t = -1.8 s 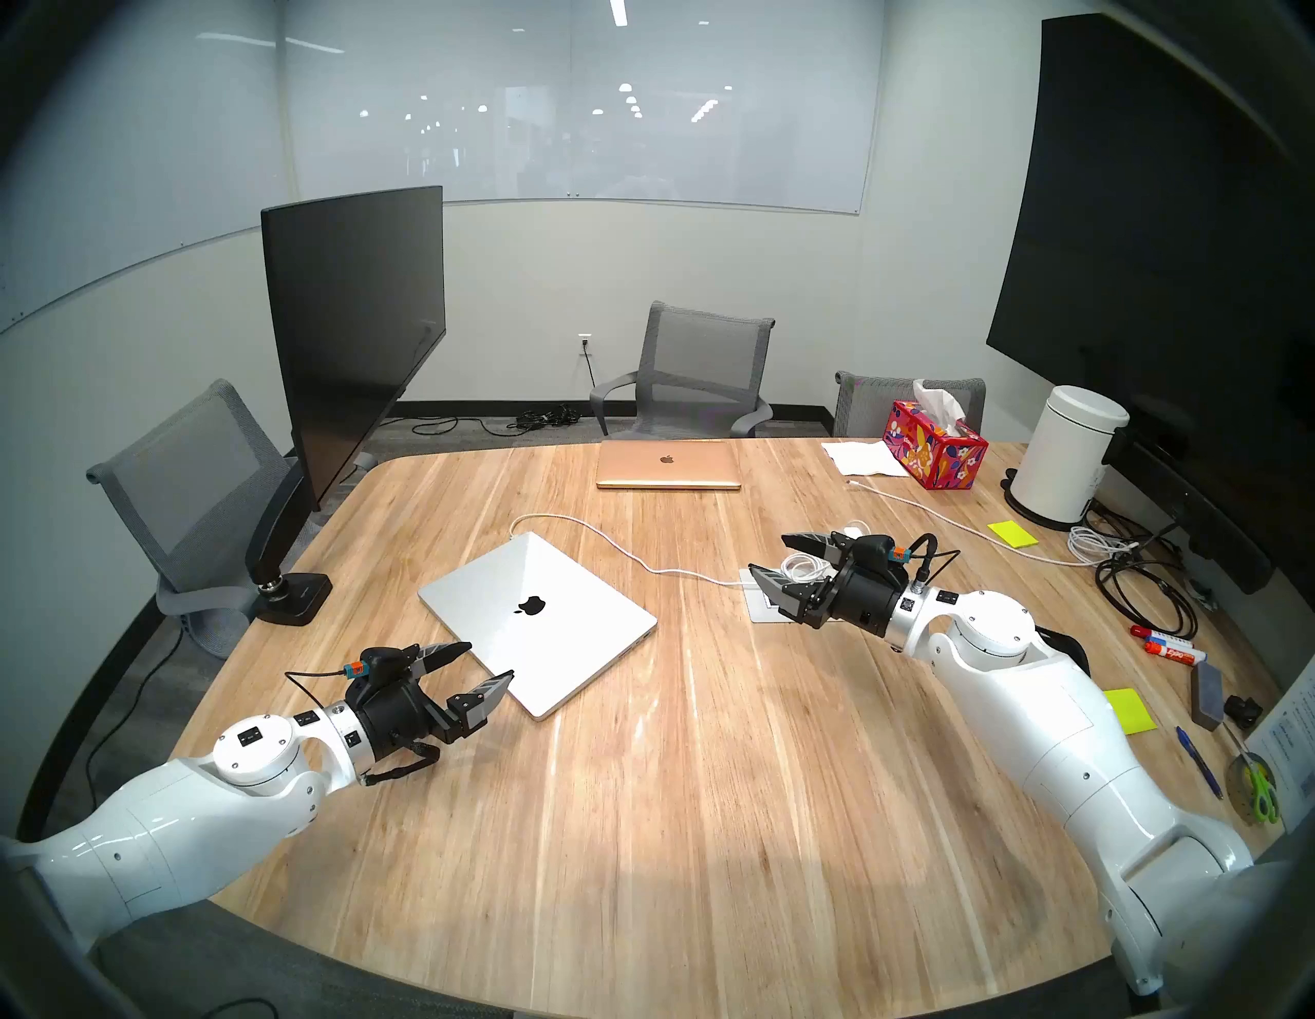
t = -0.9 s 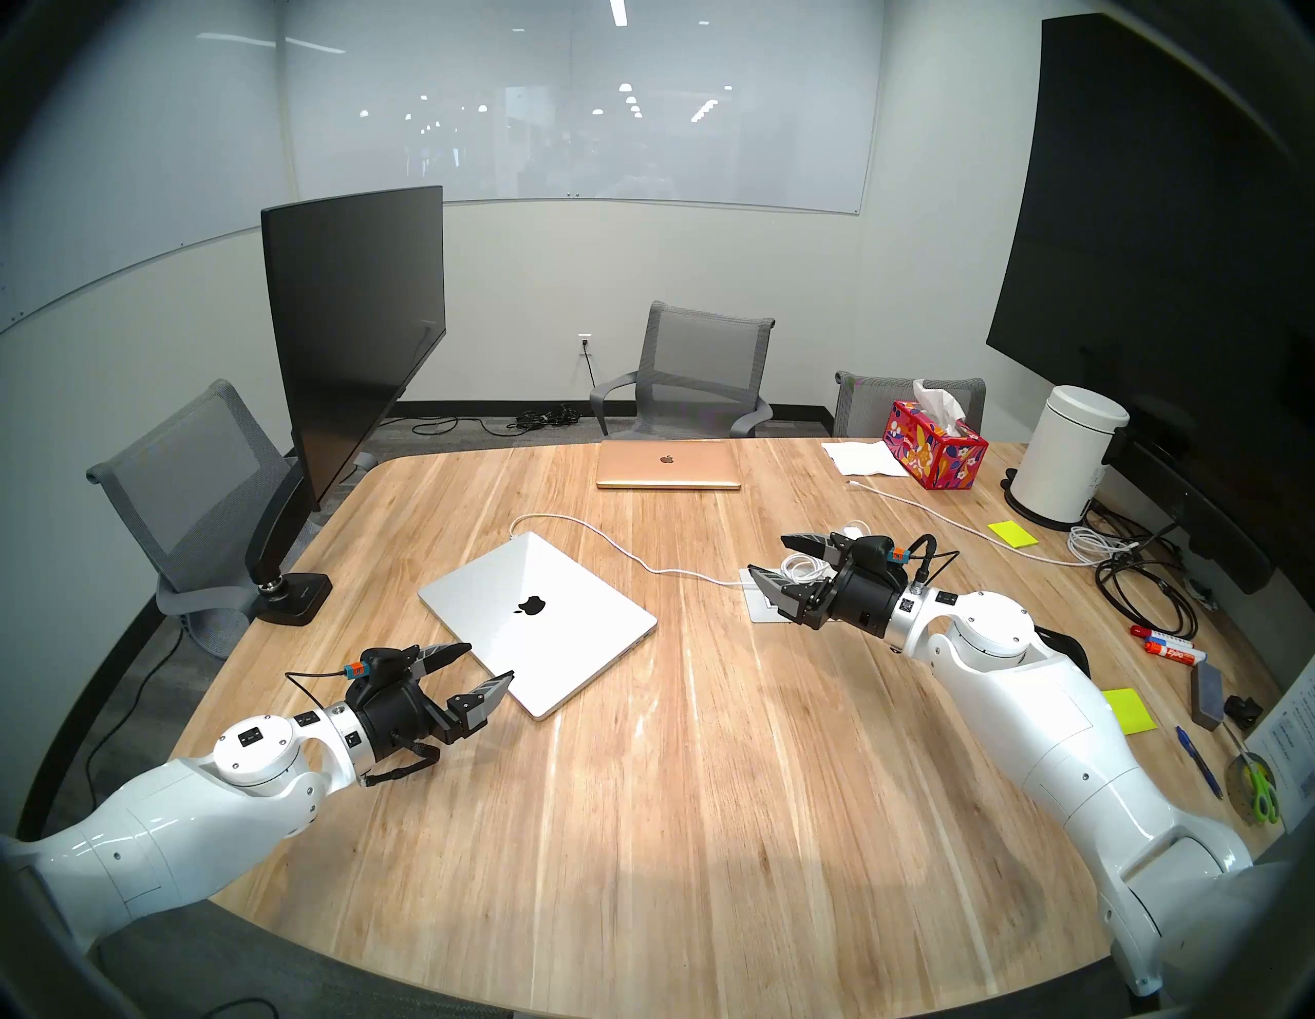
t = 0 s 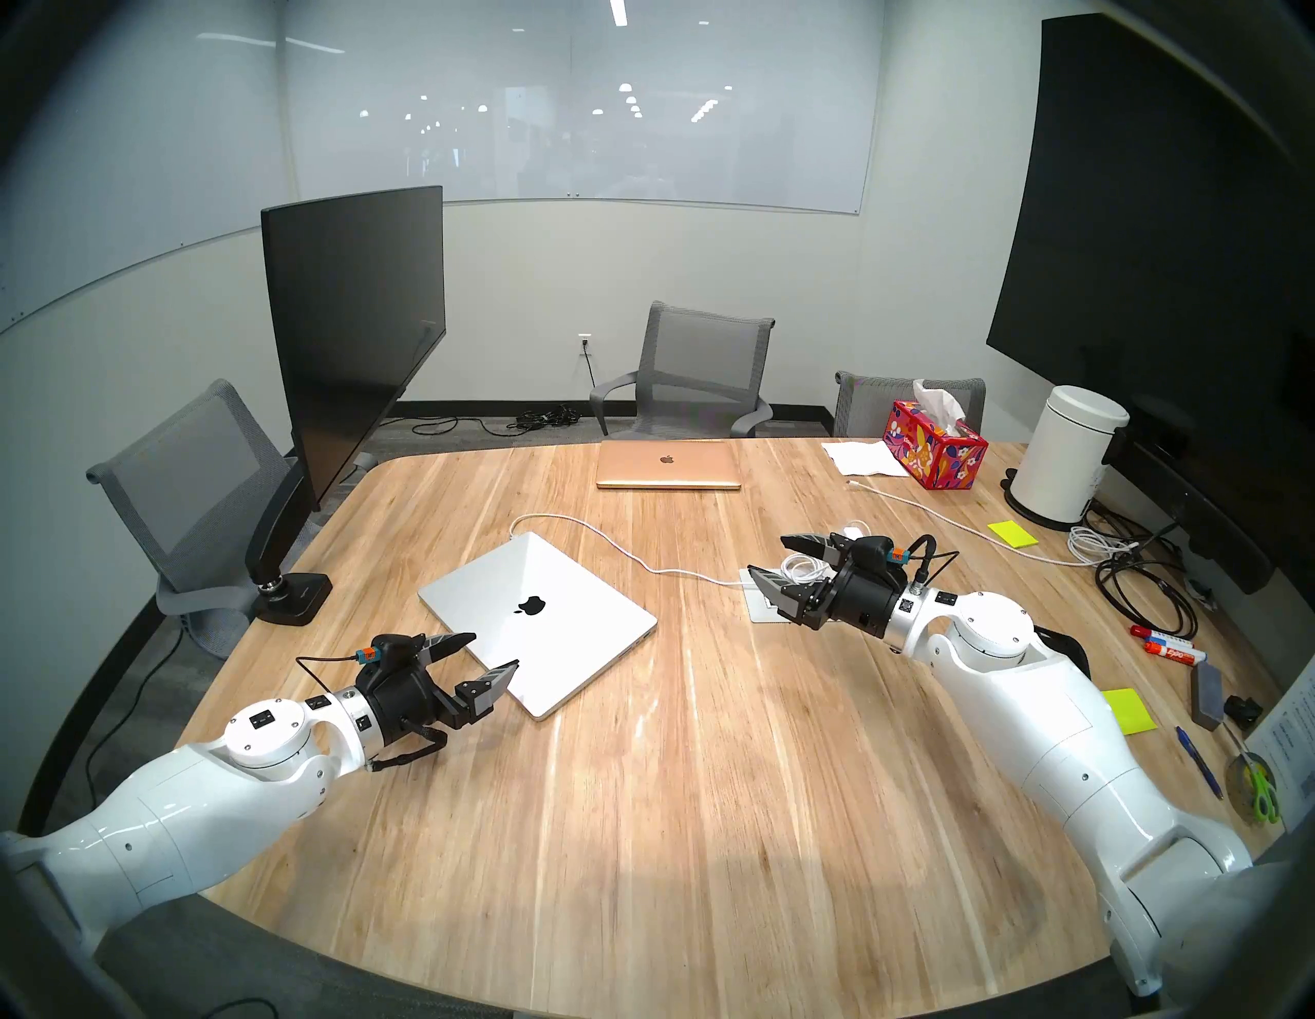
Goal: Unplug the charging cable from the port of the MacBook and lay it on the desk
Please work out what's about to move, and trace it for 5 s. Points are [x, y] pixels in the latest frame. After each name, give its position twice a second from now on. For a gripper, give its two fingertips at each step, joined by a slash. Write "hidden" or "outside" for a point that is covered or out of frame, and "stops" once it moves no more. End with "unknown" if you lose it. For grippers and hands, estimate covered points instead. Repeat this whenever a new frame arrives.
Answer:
robot's left gripper: [476, 636]/[515, 662] [466, 611]/[504, 633] [465, 588]/[504, 609] [462, 562]/[501, 579] [453, 558]/[492, 567] [451, 546]/[490, 551] [452, 535]/[493, 538] [449, 543]/[491, 542] [445, 548]/[489, 543] [448, 549]/[491, 539] [450, 560]/[494, 551]

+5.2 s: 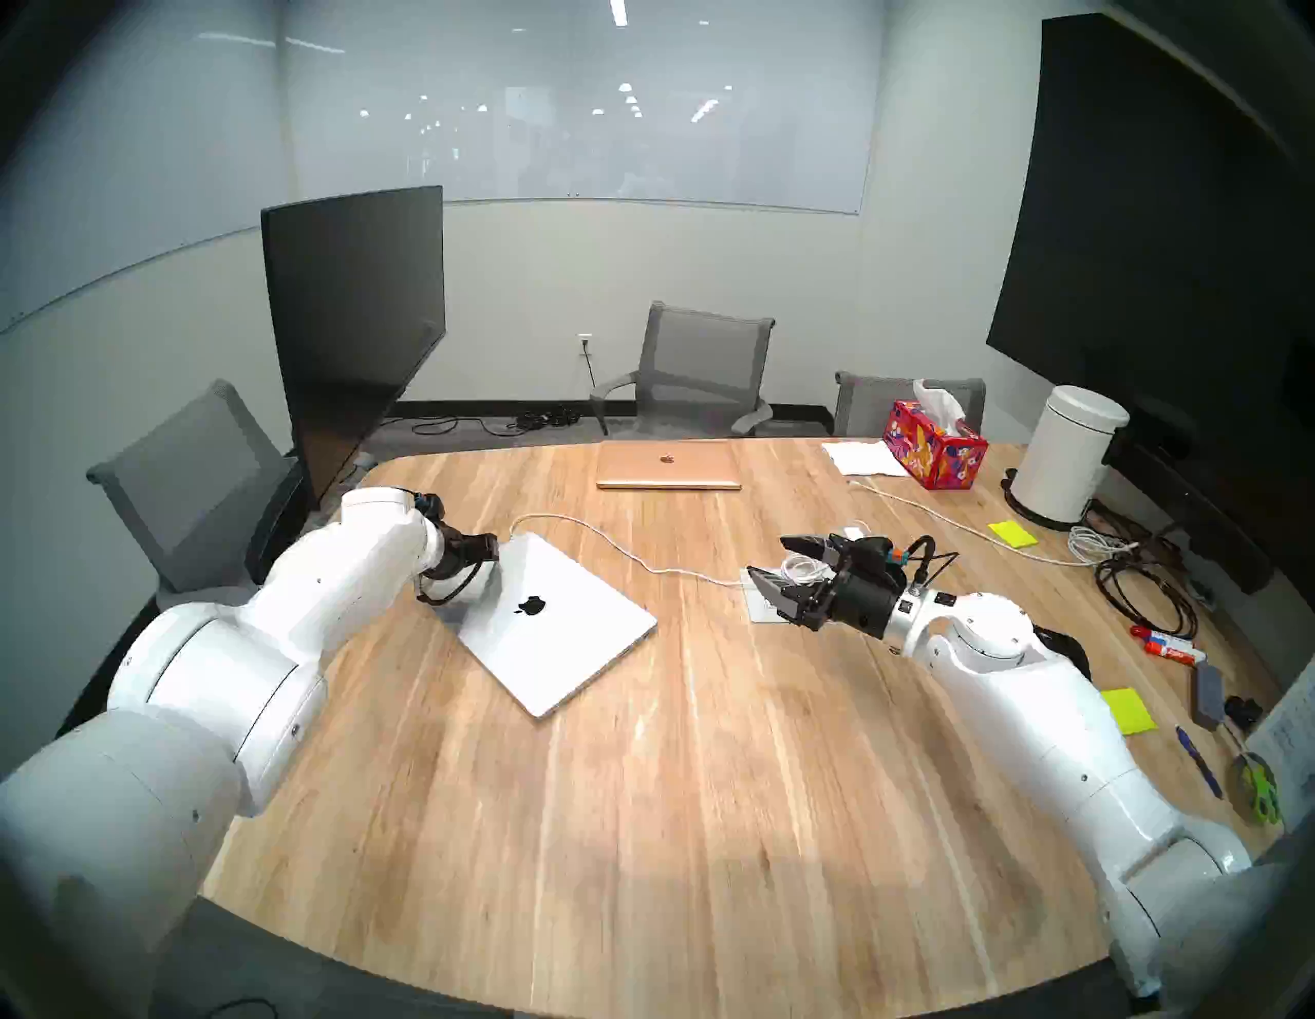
robot's left gripper: [449, 562]/[494, 554] [445, 560]/[489, 547] [441, 564]/[485, 550] [439, 565]/[481, 552] [438, 567]/[480, 552] [442, 567]/[481, 552] [448, 569]/[483, 553] [456, 565]/[485, 553] [466, 561]/[475, 557] [475, 563]/[476, 562] [489, 567]/[491, 566]

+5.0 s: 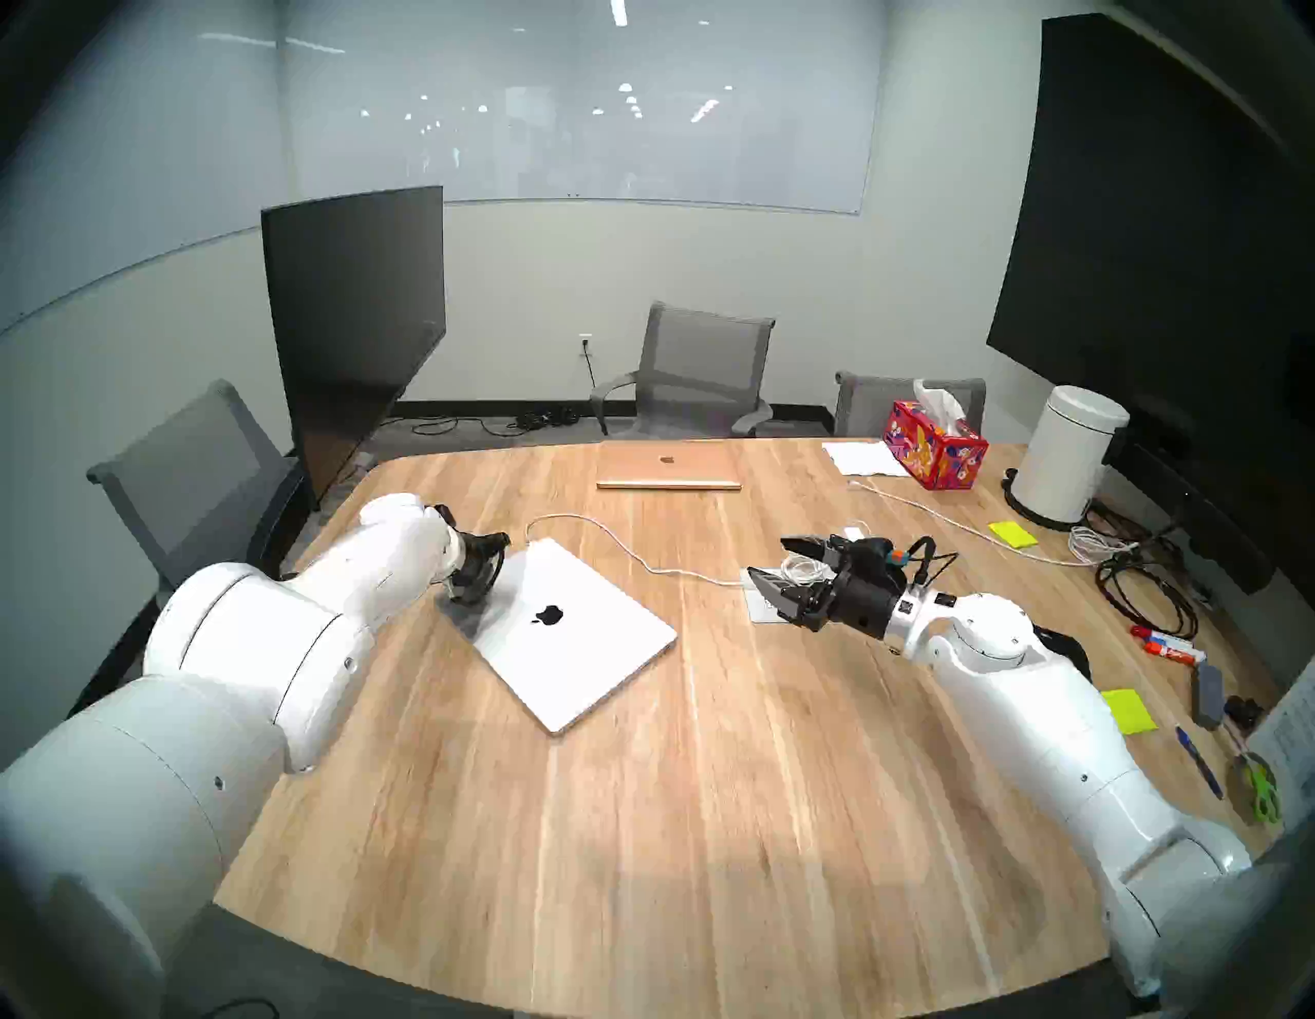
silver MacBook: [553, 627] [561, 632] [566, 636] [569, 640] [572, 643] [575, 645] [580, 650] [584, 654] [588, 658] stops
robot's left gripper: [489, 567]/[491, 566] [499, 571]/[500, 570] [505, 575]/[506, 574] [508, 577]/[510, 577] [511, 580]/[513, 579] [514, 582]/[516, 582] [517, 586]/[518, 585] [519, 589]/[521, 589] [521, 593]/[523, 593] stops

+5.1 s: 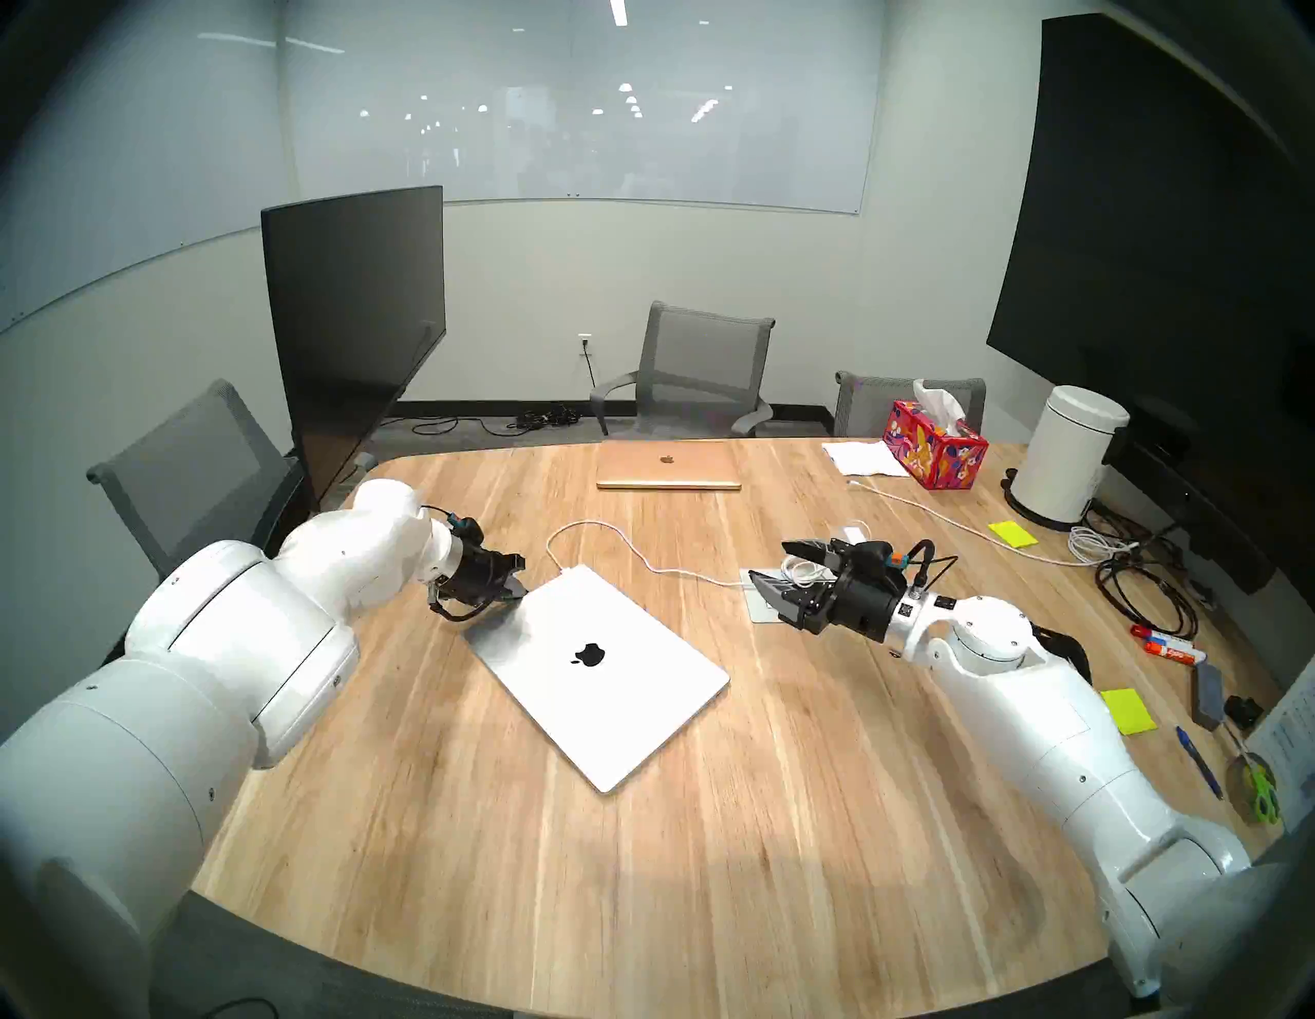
robot's left gripper: [524, 602]/[525, 601] [527, 606]/[528, 605] [530, 611]/[531, 610] [531, 618]/[551, 603] [541, 614]/[549, 608] [546, 604]/[548, 603] [553, 573]/[554, 573] [591, 549]/[591, 548] [634, 565]/[635, 565] [633, 593]/[634, 594] [614, 598]/[615, 598]

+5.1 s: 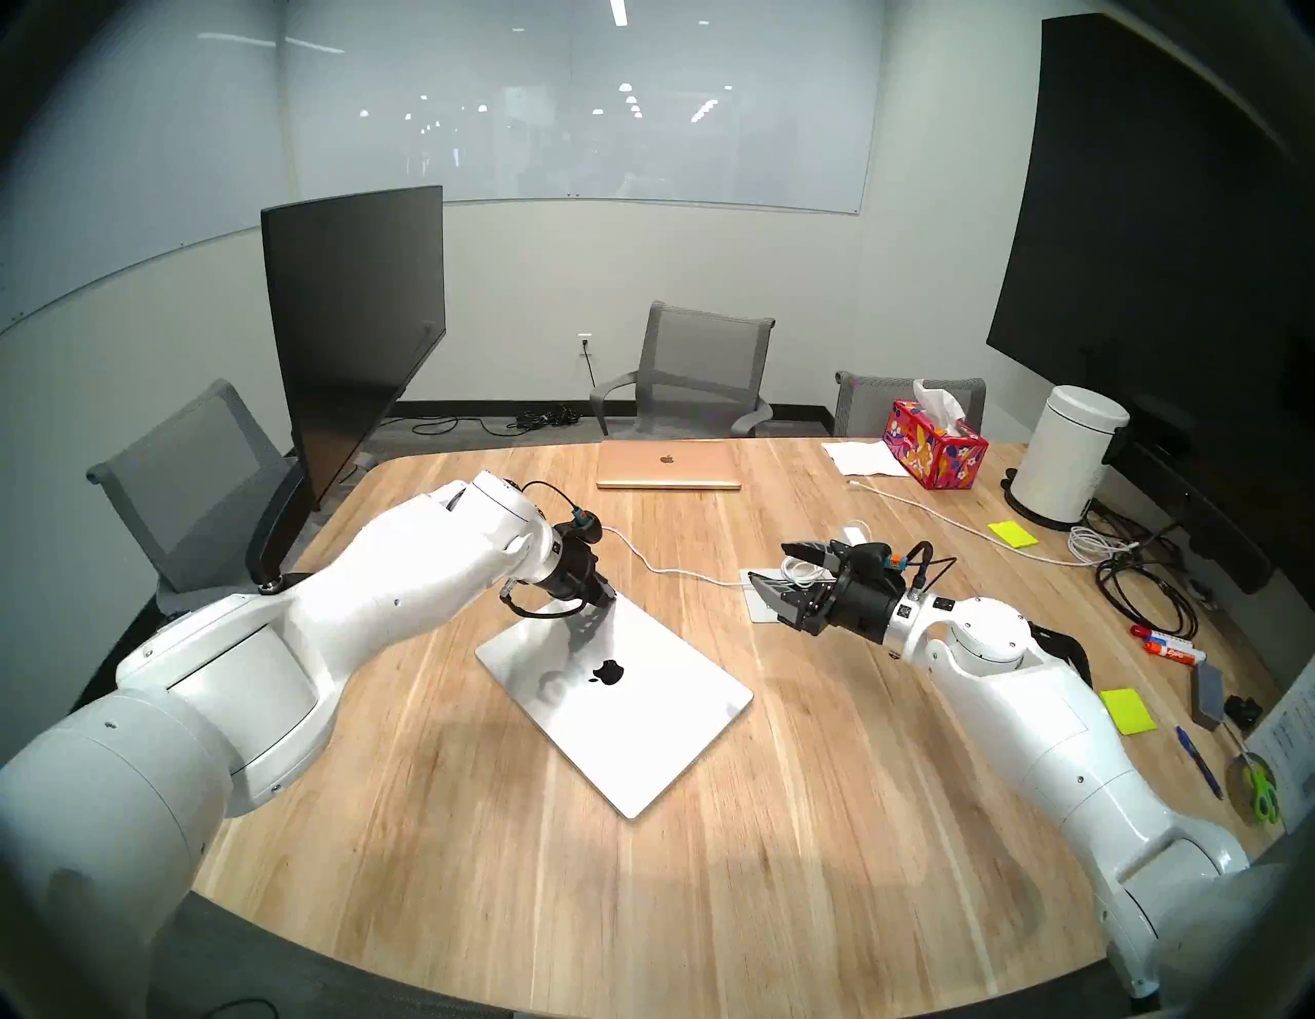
robot's left gripper: [613, 595]/[614, 596] [609, 590]/[610, 591] [608, 579]/[610, 580] [592, 567]/[593, 568] [568, 565]/[570, 566] [563, 574]/[565, 574] [541, 571]/[595, 581] [542, 564]/[593, 574] [550, 542]/[598, 556] [566, 534]/[610, 556] [585, 536]/[625, 559]

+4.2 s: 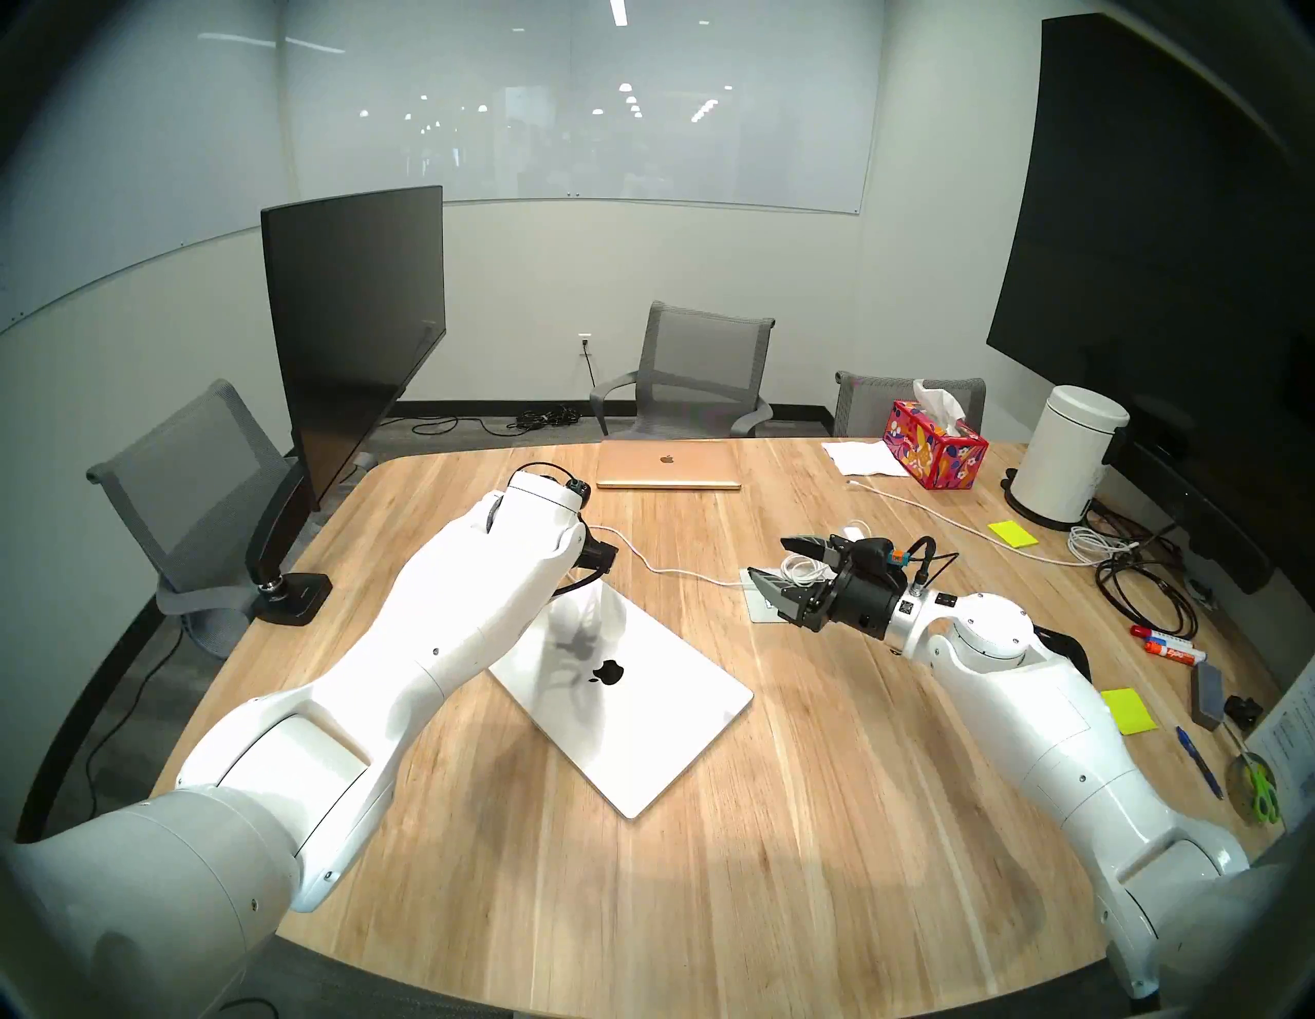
silver MacBook: [612, 684] [612, 684] [612, 684] [612, 684] [612, 684] [612, 684] [606, 688] [594, 693] [585, 699] [579, 705] [572, 713]
robot's left gripper: [553, 537]/[600, 555] [575, 534]/[618, 557] [596, 545]/[619, 558] [612, 560]/[618, 564] [618, 575]/[620, 576] [616, 581]/[617, 581] [607, 586]/[608, 587] [577, 592]/[579, 593] [559, 598]/[560, 598] [549, 603]/[551, 604] [538, 609]/[540, 610]

